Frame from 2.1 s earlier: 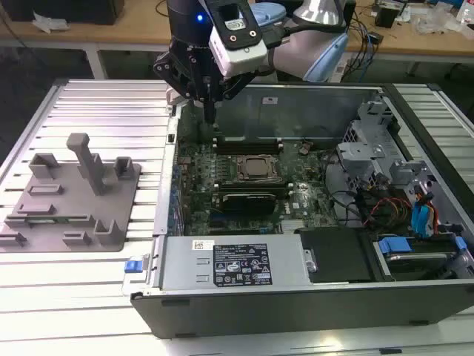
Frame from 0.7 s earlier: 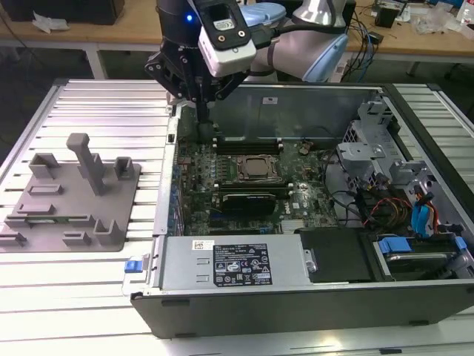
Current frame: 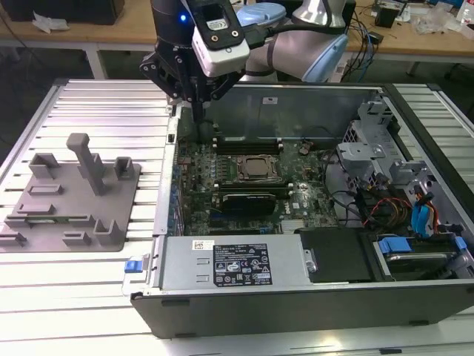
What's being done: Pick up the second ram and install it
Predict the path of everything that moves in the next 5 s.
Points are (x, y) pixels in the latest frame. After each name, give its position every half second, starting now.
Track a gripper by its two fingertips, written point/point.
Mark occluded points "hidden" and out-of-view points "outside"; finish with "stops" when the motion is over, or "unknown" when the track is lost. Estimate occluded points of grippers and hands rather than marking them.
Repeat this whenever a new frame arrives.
gripper: (199, 134)/(199, 134) (196, 134)/(196, 134) (193, 134)/(193, 134) (191, 134)/(191, 134) (189, 134)/(189, 134) (187, 134)/(187, 134) (184, 134)/(184, 134) (182, 134)/(182, 134) (179, 134)/(179, 134) (175, 134)/(175, 134) (167, 134)/(167, 134)

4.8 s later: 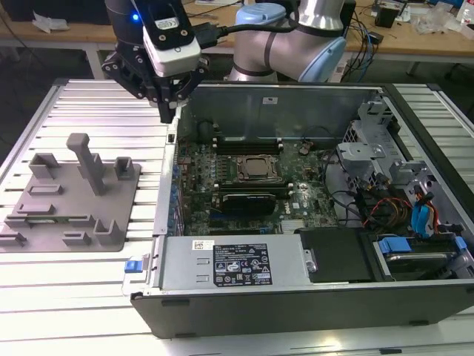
gripper: (170, 134)/(170, 134) (162, 134)/(162, 134) (154, 135)/(154, 135) (146, 135)/(146, 135) (139, 135)/(139, 135) (131, 135)/(131, 135) (122, 136)/(122, 136) (111, 137)/(111, 137) (98, 139)/(98, 139) (88, 142)/(88, 142) (78, 143)/(78, 143)

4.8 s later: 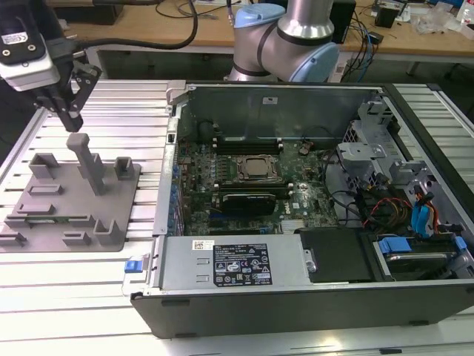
gripper: (82, 143)/(82, 143) (73, 144)/(73, 144) (63, 145)/(63, 145) (56, 148)/(56, 148) (48, 153)/(48, 153) (45, 161)/(45, 161) (44, 169)/(44, 169) (41, 180)/(41, 180) (39, 184)/(39, 184) stops

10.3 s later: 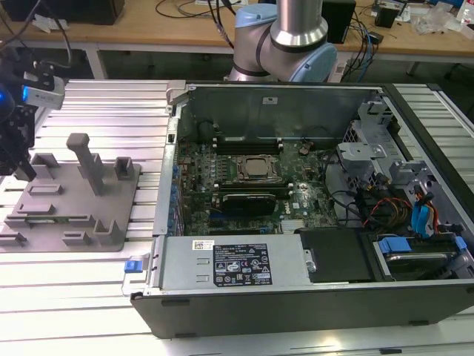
gripper: (34, 190)/(34, 190) (34, 191)/(34, 191) (35, 193)/(35, 193) (36, 194)/(36, 194) (37, 196)/(37, 196) (39, 200)/(39, 200) (39, 205)/(39, 205) (38, 209)/(38, 209) (39, 211)/(39, 211) (41, 213)/(41, 213) (42, 216)/(42, 216)

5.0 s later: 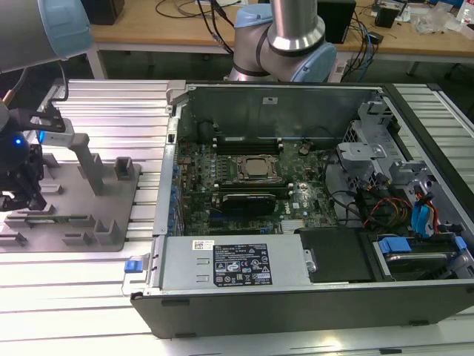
gripper: (42, 216)/(42, 216) (43, 219)/(43, 219) (45, 217)/(43, 222) (46, 218)/(43, 227) (45, 221)/(42, 230) (44, 223)/(42, 232) stops

